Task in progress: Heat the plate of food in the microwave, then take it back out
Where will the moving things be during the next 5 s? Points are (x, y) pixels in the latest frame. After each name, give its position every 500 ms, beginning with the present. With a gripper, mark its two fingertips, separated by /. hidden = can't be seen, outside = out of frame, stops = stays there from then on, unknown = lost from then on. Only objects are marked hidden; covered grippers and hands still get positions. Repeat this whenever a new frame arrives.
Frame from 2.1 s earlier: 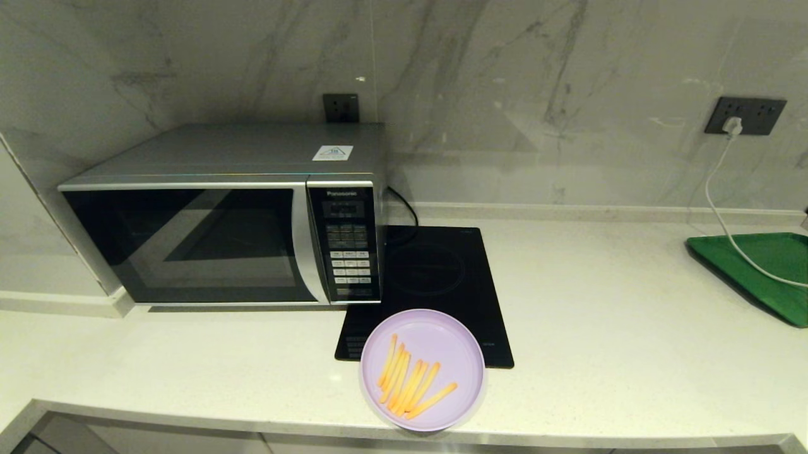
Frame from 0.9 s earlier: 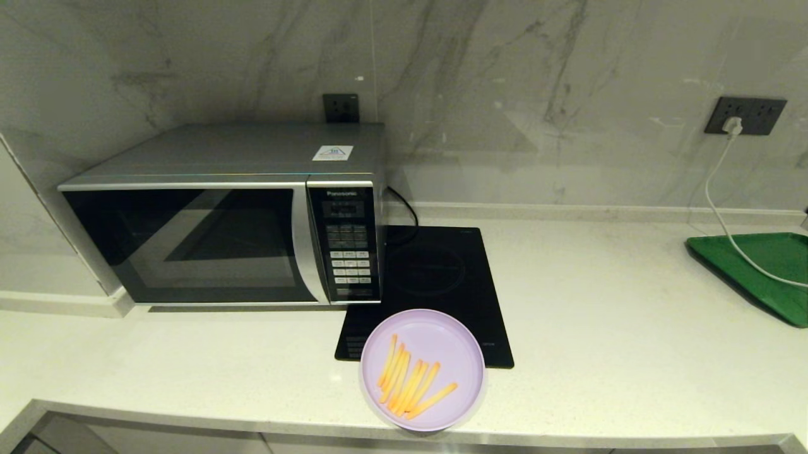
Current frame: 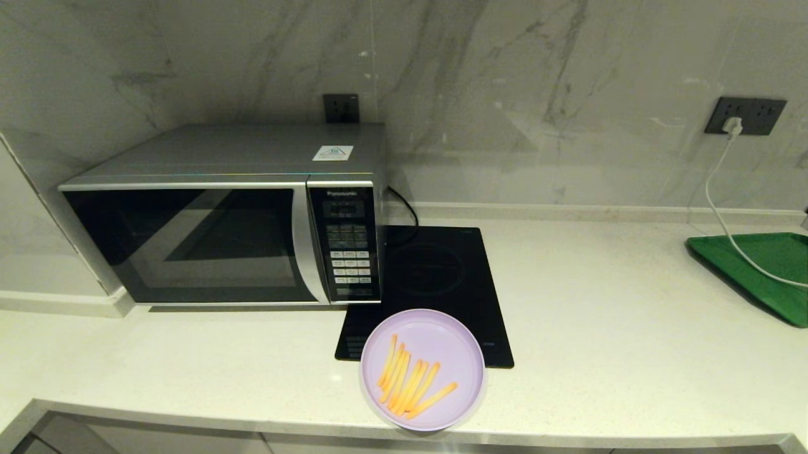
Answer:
robot's left gripper: outside (160, 398)/(160, 400) (243, 274)/(243, 274) (257, 279)/(257, 279) (284, 271)/(284, 280) (302, 254)/(305, 271) (318, 261)/(320, 280) (326, 264)/(328, 284) (323, 264)/(325, 283) (324, 264)/(324, 283) (326, 278)/(324, 295)

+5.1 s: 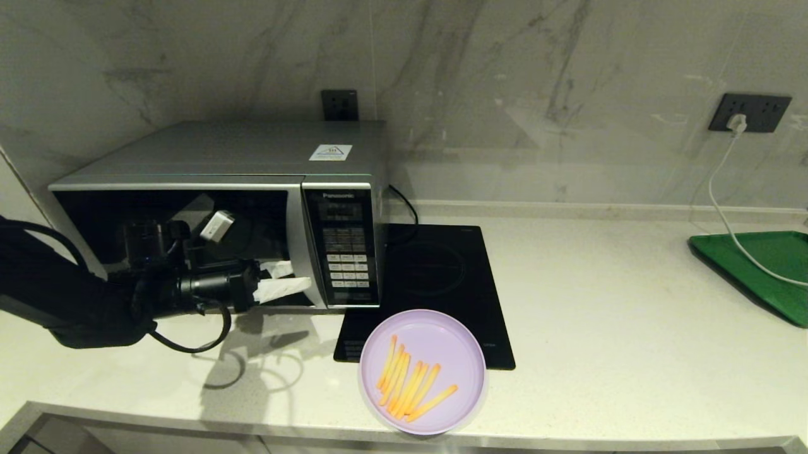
microwave door with dark window: (201, 246) (194, 251) (190, 256) (187, 262) (187, 264) (187, 264) (187, 264) (187, 264) (187, 264) (187, 264) (175, 273)
robot's left gripper: (324, 281)/(322, 298) (310, 291)/(303, 307) (307, 290)/(298, 306) (279, 303)/(255, 313) (203, 310)/(198, 316) (192, 241)/(193, 242) (217, 131)/(219, 131) (231, 132)/(233, 132) (258, 168)/(260, 168) (266, 187)/(268, 187) (261, 198)/(263, 198)

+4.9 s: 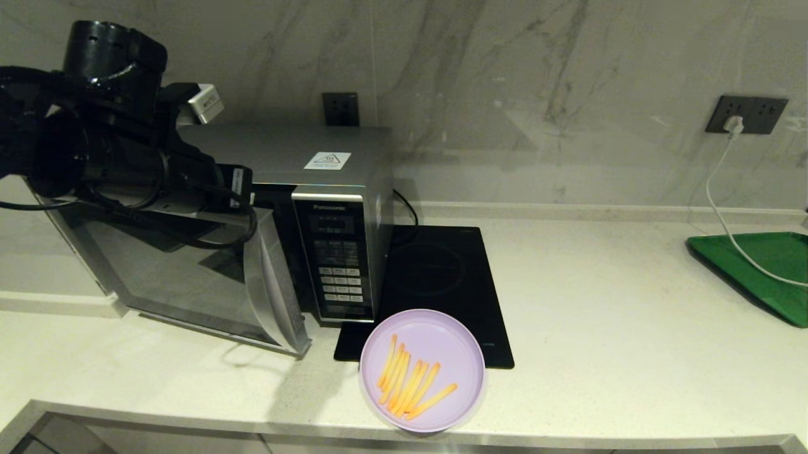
microwave door with dark window: (187, 264) (142, 297) (97, 331) (64, 333) (58, 327) (53, 322) (53, 322) (53, 322) (50, 317) (46, 308) (45, 305)
robot's left gripper: (264, 196)/(266, 196) (232, 213)/(234, 213) (85, 231)/(88, 232) (14, 222)/(17, 222) (140, 233)/(143, 233) (198, 263)/(200, 263) (120, 279)/(122, 278) (186, 286)/(187, 285) (137, 292)/(139, 291) (165, 287)/(167, 287) (295, 311)/(297, 311)

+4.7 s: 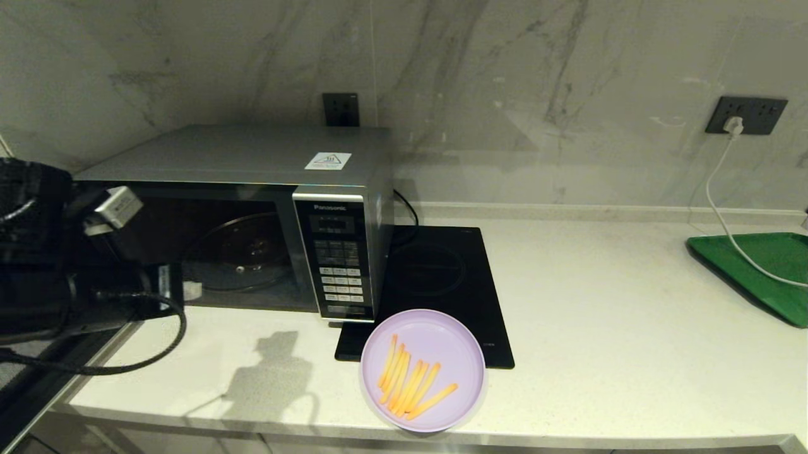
purple plate of fries: (422, 370) (422, 370) (422, 370) (422, 370) (421, 370) (421, 371) (420, 371) (419, 374) (420, 381) (424, 386) (430, 388)
robot's left gripper: (211, 287)/(213, 287) (314, 316)/(315, 316) (329, 354)/(359, 355) (333, 375)/(386, 358) (329, 391)/(389, 371) (326, 394)/(389, 374) (326, 395)/(388, 376) (342, 396)/(379, 386) (364, 392)/(369, 390) (372, 388)/(374, 387) (380, 392)/(382, 391)

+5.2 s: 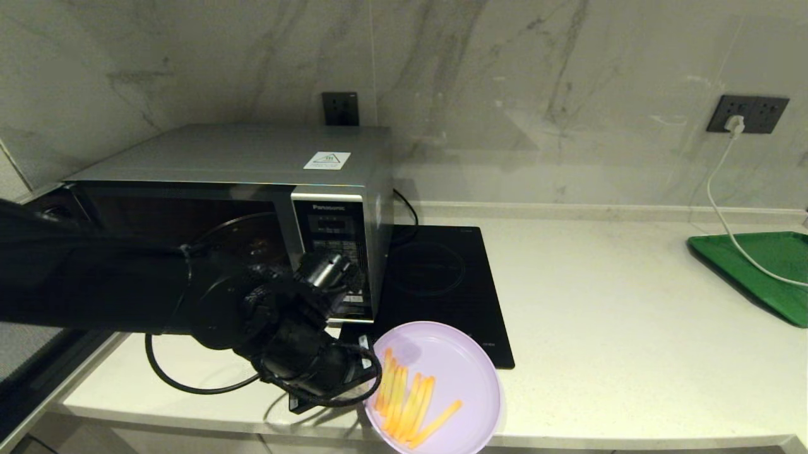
purple plate of fries: (432, 390) (357, 376) (282, 363) (210, 344) (189, 300) (206, 287) (215, 274) (224, 261) (231, 255) (238, 250) (241, 253)
robot's left gripper: (374, 394)/(376, 393) (321, 410)/(323, 409) (234, 397)/(236, 395) (156, 372)/(158, 370) (148, 335)/(149, 333) (173, 325)/(174, 323) (191, 302)/(191, 300) (208, 292)/(209, 290) (218, 287)/(219, 285) (228, 280)/(228, 278) (229, 282)/(229, 280)

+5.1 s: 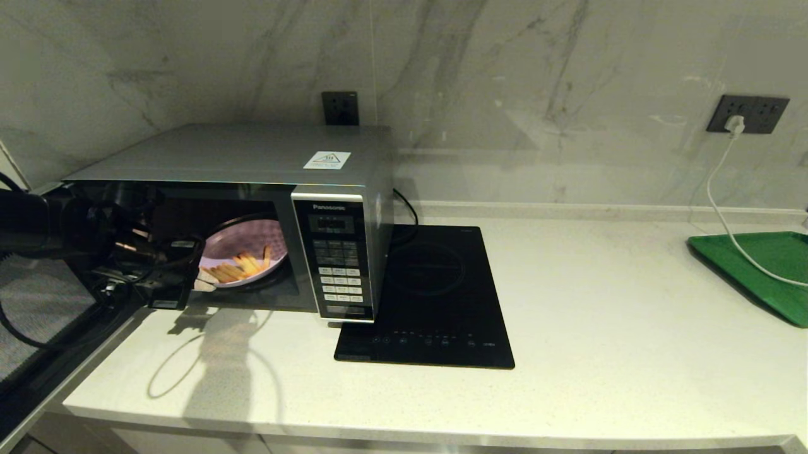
microwave door with dark window: (45, 305) (45, 305) (45, 305) (45, 305) (45, 305) (45, 305) (45, 305) (55, 310) (85, 325) (117, 319) (150, 290)
robot's left gripper: (229, 282)/(230, 281) (223, 288)/(231, 260) (199, 289)/(214, 245) (109, 245)/(110, 243) outside outside outside outside outside (116, 270)/(118, 269) (223, 262)/(225, 260)

